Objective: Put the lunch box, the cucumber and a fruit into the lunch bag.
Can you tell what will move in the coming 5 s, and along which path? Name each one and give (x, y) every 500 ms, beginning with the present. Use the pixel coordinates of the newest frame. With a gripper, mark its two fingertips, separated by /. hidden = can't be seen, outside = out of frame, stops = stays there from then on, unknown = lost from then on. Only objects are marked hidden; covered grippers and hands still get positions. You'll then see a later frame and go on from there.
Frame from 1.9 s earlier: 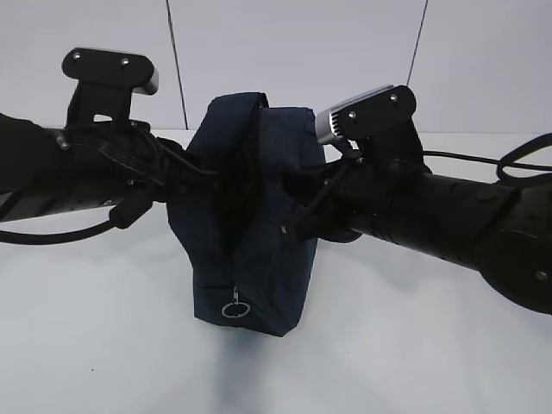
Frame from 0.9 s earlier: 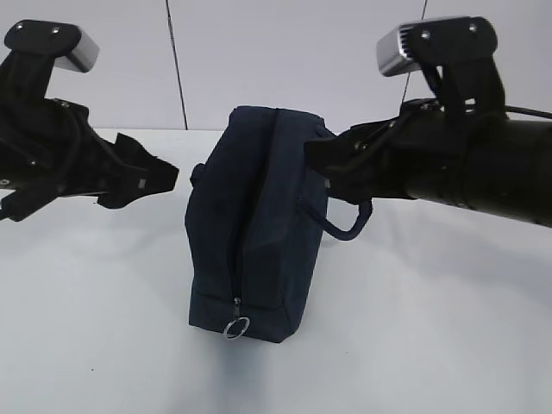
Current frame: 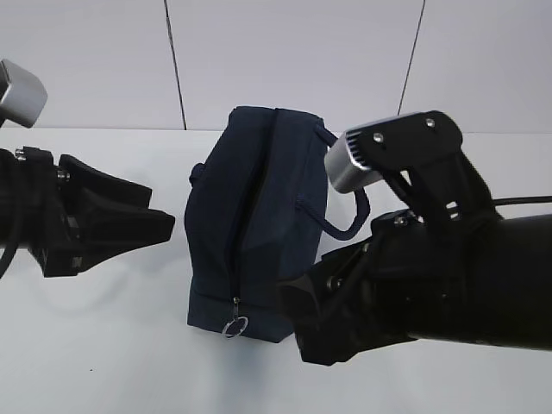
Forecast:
robot's left gripper: (156, 202)/(172, 226) (171, 230)/(186, 251) (184, 248)/(198, 268) (189, 254)/(199, 267) (190, 244)/(200, 256) (200, 252)/(208, 263) (205, 256)/(206, 256) (209, 255)/(209, 256) (212, 254)/(212, 254) stops
robot's right gripper: (269, 303)/(315, 273) (239, 315)/(285, 292) (238, 335)/(284, 315) (243, 341)/(288, 325) (241, 338)/(287, 322) (241, 338)/(286, 322) (239, 344)/(284, 328) (220, 342)/(262, 330) (222, 318)/(264, 318) (233, 324)/(275, 325) (250, 307)/(277, 311)

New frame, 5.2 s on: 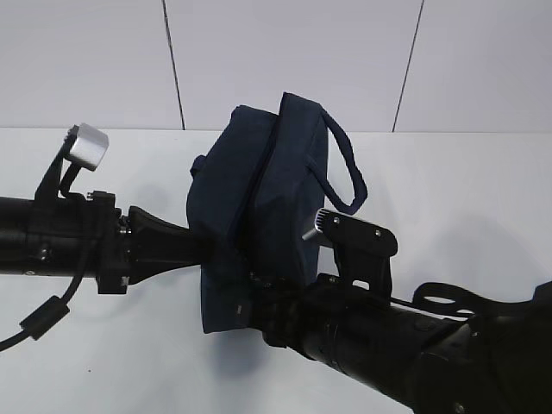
robot's right gripper: (250, 306)/(274, 309) (234, 326)/(254, 322) (229, 333)/(249, 327) (238, 352)/(259, 343) (239, 348)/(259, 338) (239, 351)/(261, 338) (216, 345)/(242, 331) (219, 345)/(253, 329) (242, 312)/(275, 302) (247, 310)/(269, 303) (252, 310)/(264, 306)

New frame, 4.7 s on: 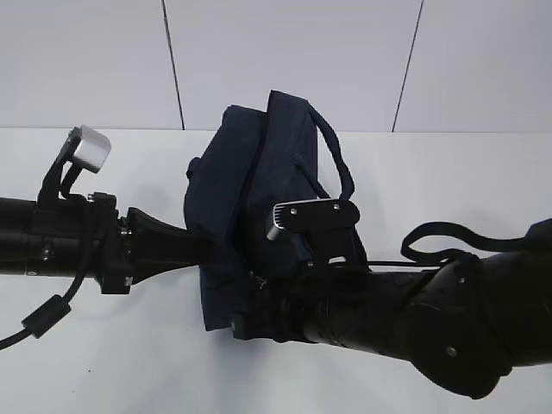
robot's right gripper: (250, 307)/(264, 303) (260, 327)/(280, 320) (263, 332)/(285, 321) (243, 327)/(267, 307) (228, 323)/(252, 303) (231, 316)/(247, 303) (231, 311)/(247, 300) (239, 308)/(242, 306) (245, 313)/(246, 312) (255, 315)/(257, 314) (264, 308)/(266, 307)

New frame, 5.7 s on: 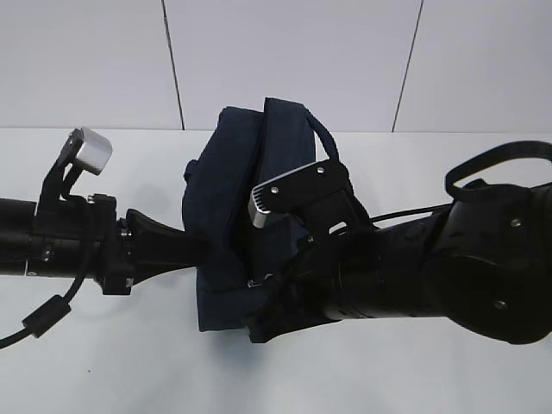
robot's right gripper: (265, 293)/(267, 292) (254, 277)/(256, 276) (250, 263)/(251, 262) (240, 238)/(242, 237) (207, 233)/(209, 232) (203, 229)/(205, 228) (236, 193)/(238, 194) (215, 188)/(216, 188) (247, 177)/(249, 178) (242, 183)/(244, 184) (236, 189)/(238, 189)

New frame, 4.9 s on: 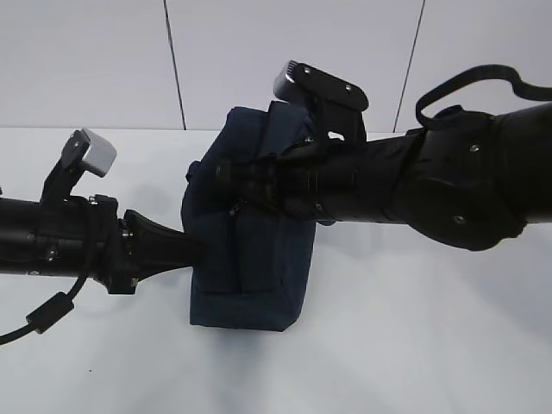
navy blue lunch bag: (249, 216) (249, 216) (248, 216) (250, 217) (251, 218) (250, 212) (252, 198) (253, 191) (253, 191) (251, 188) (244, 183)
robot's left gripper: (205, 254)/(205, 254) (205, 254)/(205, 255) (205, 255)/(205, 255) (218, 272)/(219, 273) (207, 268)/(207, 268) (196, 262)/(197, 262) (190, 214)/(190, 215) (164, 204)/(188, 220) (175, 226)/(203, 245) (189, 245)/(215, 266) (164, 243)/(192, 264)
robot's right gripper: (240, 188)/(241, 188) (222, 181)/(224, 180) (214, 182)/(216, 181) (211, 179)/(213, 179) (213, 177)/(215, 176) (219, 174)/(220, 173) (221, 162)/(223, 161) (214, 158)/(216, 157) (203, 152)/(204, 152) (186, 144)/(188, 144) (177, 117)/(178, 117)

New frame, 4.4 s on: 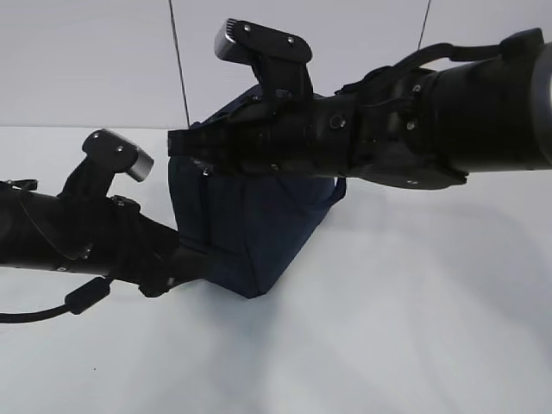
navy blue lunch bag: (252, 189) (245, 184) (237, 182) (233, 180) (233, 179) stops
robot's left gripper: (188, 244)/(215, 265) (171, 244)/(199, 264) (155, 243)/(185, 262) (157, 229)/(186, 248) (168, 201)/(197, 220) (182, 197)/(211, 215) (197, 210)/(199, 211) (191, 209)/(192, 210) (184, 209)/(185, 210) (176, 208)/(177, 208) (173, 207)/(174, 207)
robot's right gripper: (187, 147)/(189, 147) (179, 125)/(181, 125) (166, 118)/(168, 119) (153, 107)/(155, 107) (150, 102)/(152, 102) (149, 101)/(151, 102) (151, 104)/(152, 105) (173, 101)/(175, 101) (178, 102)/(179, 102) stops

